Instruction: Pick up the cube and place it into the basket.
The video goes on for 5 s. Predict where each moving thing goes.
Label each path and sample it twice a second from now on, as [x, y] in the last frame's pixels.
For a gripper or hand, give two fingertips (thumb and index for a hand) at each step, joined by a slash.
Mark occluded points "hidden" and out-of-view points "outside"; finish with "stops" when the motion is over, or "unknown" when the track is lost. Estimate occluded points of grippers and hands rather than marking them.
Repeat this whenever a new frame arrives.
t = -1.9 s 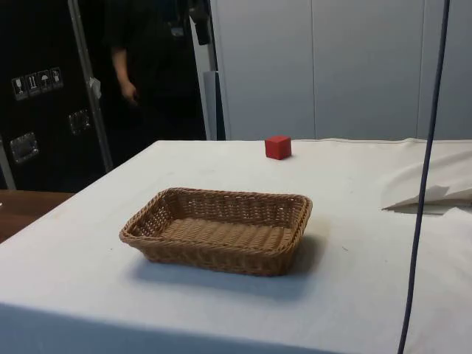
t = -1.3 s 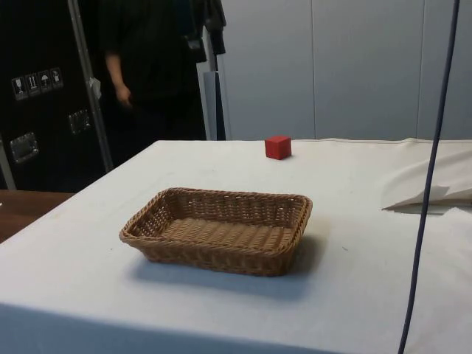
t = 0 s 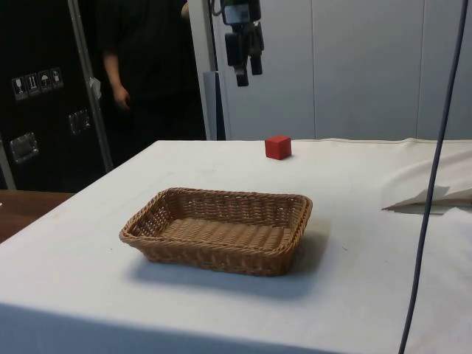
gripper: [243, 85]/[257, 73] [246, 92]/[261, 79] [248, 96]/[264, 83] [248, 101]/[267, 87] [252, 109]/[271, 95] [256, 117]/[277, 101] [263, 124]/[284, 107] [265, 129]/[287, 113] [266, 133]/[289, 118] [267, 141]/[290, 128] [269, 149]/[291, 137]

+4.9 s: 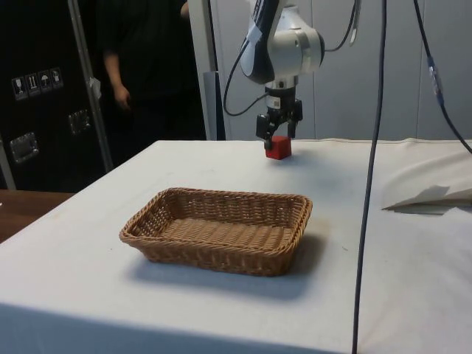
red cube: [278, 148] [279, 147] [276, 143] [269, 138] [259, 132] [247, 126] [235, 126] [222, 123] [218, 114] [218, 108] [214, 112]
gripper: [268, 148]/[291, 136] [271, 151]/[288, 139] [267, 149]/[283, 137] [261, 143]/[277, 131] [250, 137]/[268, 125] [238, 131]/[257, 119] [226, 131]/[245, 119] [214, 127]/[233, 115] [210, 118]/[229, 105] [208, 112]/[229, 99] [204, 116]/[225, 104]

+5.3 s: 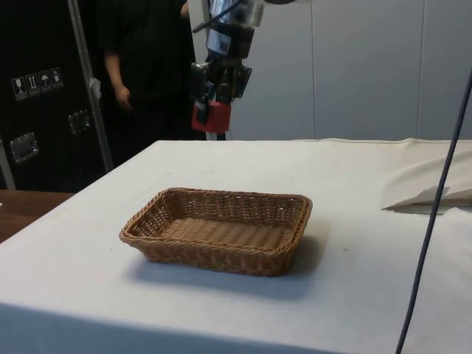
red cube: [211, 117] [203, 132] [195, 153] [190, 170] [192, 182] [193, 195] [201, 208] [212, 218] [213, 224] stops
gripper: [201, 121]/[222, 108] [192, 137]/[215, 122] [185, 158]/[208, 142] [180, 176]/[203, 159] [182, 189]/[203, 170] [185, 203]/[204, 183] [193, 217]/[210, 195] [205, 228]/[220, 205] [202, 233]/[223, 208] [195, 219]/[221, 194] [188, 191]/[216, 168]

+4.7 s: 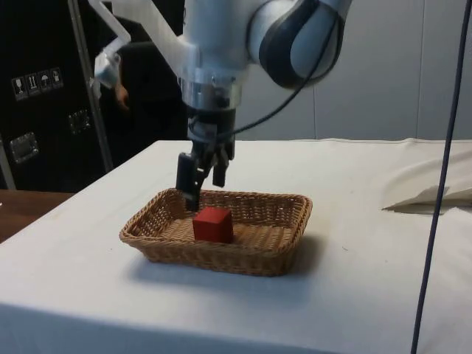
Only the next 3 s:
gripper: [192, 209]/[218, 185] [185, 179]/[214, 157] [180, 156]/[209, 135] [173, 141]/[203, 120] [171, 129]/[201, 107] [177, 119]/[207, 99] [188, 113]/[217, 95]
human hand: [129, 102]/[128, 111] [143, 99]/[142, 106] [138, 98]/[136, 107] [143, 98]/[141, 107] stops

